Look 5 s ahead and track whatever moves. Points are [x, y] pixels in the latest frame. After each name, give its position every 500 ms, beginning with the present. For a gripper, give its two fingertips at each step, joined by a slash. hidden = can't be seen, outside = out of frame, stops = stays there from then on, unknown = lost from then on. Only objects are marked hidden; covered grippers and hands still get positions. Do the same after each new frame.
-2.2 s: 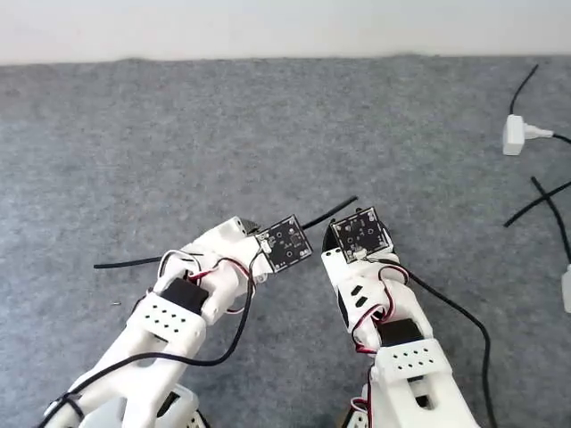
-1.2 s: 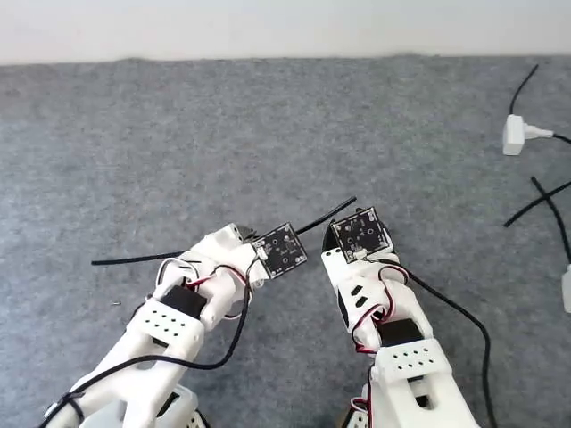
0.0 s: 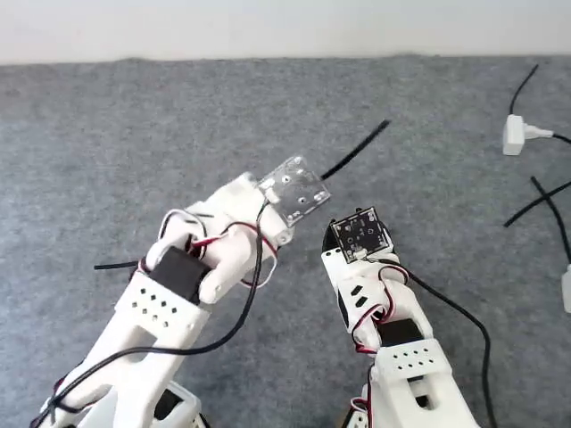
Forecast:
white plug with black cord: [319, 179] [364, 165] [409, 175] [420, 195] [372, 205] [344, 209] stops
left gripper: [296, 185]/[303, 195] [334, 168]/[341, 180] [373, 178]/[378, 192] [385, 193]/[389, 215] [378, 196]/[380, 234] [376, 197]/[376, 240] [370, 190]/[371, 233] [339, 164]/[345, 207] [314, 158]/[323, 200] [309, 177]/[314, 220] [307, 193]/[308, 233]
right gripper: [333, 220]/[359, 209] [314, 231]/[340, 218] [303, 239]/[328, 225] [309, 235]/[335, 222] [323, 228]/[349, 216] [328, 226]/[354, 214] [328, 226]/[354, 214] [328, 226]/[354, 214] [337, 226]/[363, 216] [354, 228]/[381, 221] [367, 233]/[395, 229]

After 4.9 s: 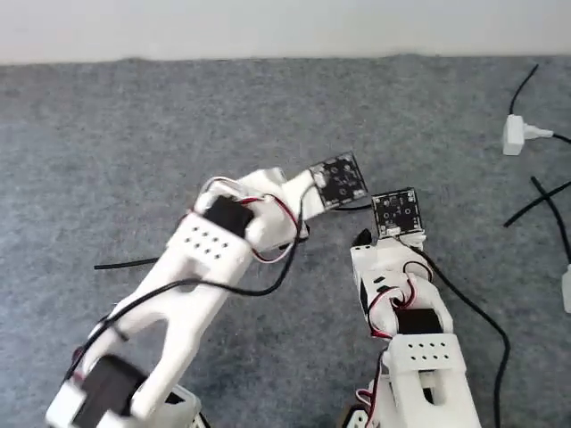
left gripper: [304, 193]/[307, 235] [312, 195]/[312, 229] [314, 196]/[312, 228] [331, 198]/[328, 229] [294, 205]/[292, 232] [294, 205]/[293, 231] [299, 207]/[296, 232] [304, 208]/[301, 236] [306, 209]/[303, 237] [307, 210]/[304, 238] [312, 212]/[311, 226]
right gripper: [367, 229]/[394, 225] [369, 244]/[396, 238] [371, 249]/[398, 243] [391, 252]/[418, 251] [405, 229]/[433, 232] stops

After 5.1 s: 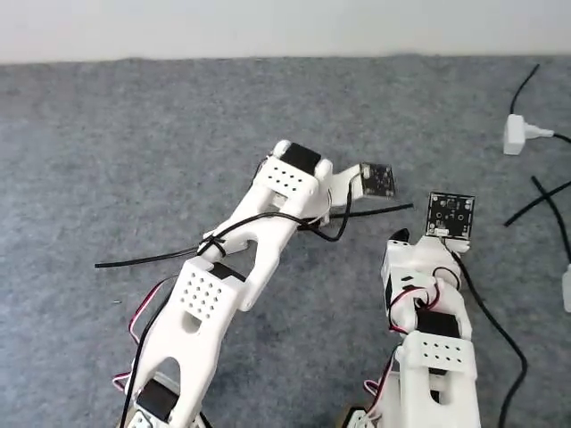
white plug with black cord: [345, 215] [364, 185] [384, 168] [404, 150] [424, 135] [437, 125] [423, 98] [410, 94] [397, 86] [409, 81] [434, 43]
left gripper: [313, 212]/[312, 224] [335, 187]/[337, 199] [355, 171]/[358, 184] [374, 155]/[379, 168] [395, 141]/[401, 156] [408, 128]/[416, 147] [392, 105]/[403, 124] [388, 99]/[401, 116] [385, 87]/[401, 101] [399, 81]/[414, 95] [426, 41]/[442, 55]
right gripper: [406, 228]/[434, 231] [406, 226]/[434, 229] [392, 227]/[420, 228] [378, 228]/[406, 226] [367, 221]/[396, 216] [375, 184]/[407, 176] [365, 185]/[399, 173] [333, 197]/[368, 180] [342, 200]/[377, 182] [353, 206]/[389, 185] [372, 198]/[412, 177]

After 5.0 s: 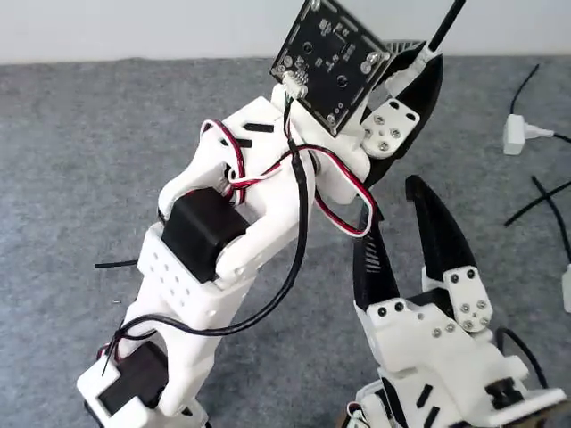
white plug with black cord: [434, 43] [439, 33] [481, 40] [540, 105] [567, 188] [567, 235] [567, 251] [567, 267] [567, 284] [567, 281] [549, 278]
left gripper: [426, 41]/[442, 55] [429, 32]/[447, 47] [467, 40]/[485, 58] [529, 94]/[541, 117] [569, 160]/[569, 187] [569, 205]/[569, 234] [569, 224]/[569, 252] [569, 244]/[569, 270] [569, 263]/[569, 288] [569, 259]/[569, 284] [563, 263]/[569, 287]
right gripper: [372, 198]/[412, 177] [402, 184]/[445, 168] [436, 176]/[482, 164] [453, 175]/[499, 167] [489, 178]/[534, 176] [485, 154]/[527, 154] [476, 150]/[515, 150] [466, 145]/[503, 145] [456, 141]/[492, 141] [452, 138]/[487, 138] [465, 139]/[500, 140]

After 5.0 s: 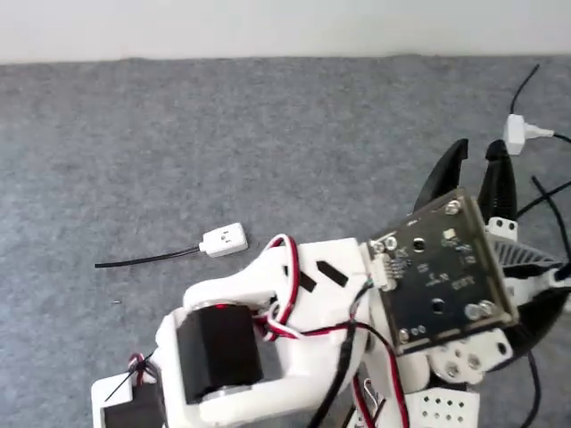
white plug with black cord: [549, 278] [486, 267] [481, 271] [455, 268] [422, 260] [414, 246] [397, 221] [335, 164] [299, 133] [301, 135] [225, 124]
left gripper: [563, 263]/[569, 287] [504, 277]/[513, 302] [492, 280]/[501, 303] [479, 274]/[489, 296] [472, 263]/[481, 284] [462, 250]/[472, 271] [441, 225]/[451, 245] [365, 162]/[377, 177] [319, 131]/[331, 142] [317, 139]/[330, 151] [247, 143]/[263, 150]
right gripper: [465, 139]/[500, 140] [466, 139]/[500, 140] [471, 140]/[504, 142] [471, 140]/[504, 142] [466, 140]/[499, 142] [460, 140]/[493, 142] [453, 141]/[486, 142] [457, 141]/[490, 143] [458, 141]/[491, 143] [455, 140]/[488, 142] [424, 139]/[455, 142]

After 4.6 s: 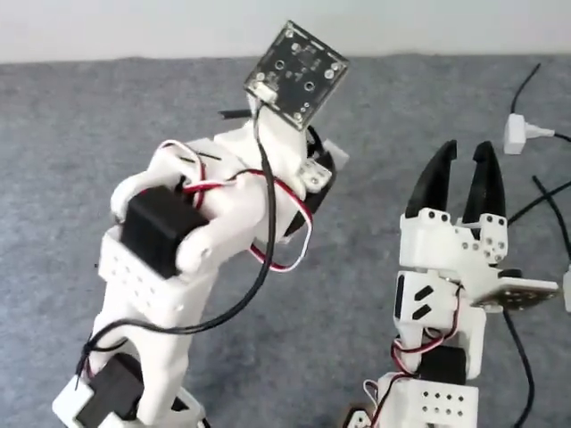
white plug with black cord: [302, 136] [206, 122] [186, 147] [213, 184] [224, 195] [226, 197] [231, 202] [234, 214] [228, 224] [222, 226] [227, 225]
left gripper: [317, 141]/[329, 152] [229, 144]/[246, 149] [200, 172]/[217, 179] [211, 205]/[223, 216] [216, 217]/[226, 228] [216, 218]/[227, 229] [220, 221]/[230, 233] [221, 231]/[230, 243] [213, 240]/[222, 253] stops
right gripper: [454, 140]/[487, 142] [417, 139]/[447, 142] [396, 156]/[425, 159] [393, 169]/[422, 170] [392, 170]/[421, 171] [390, 172]/[418, 172] stops

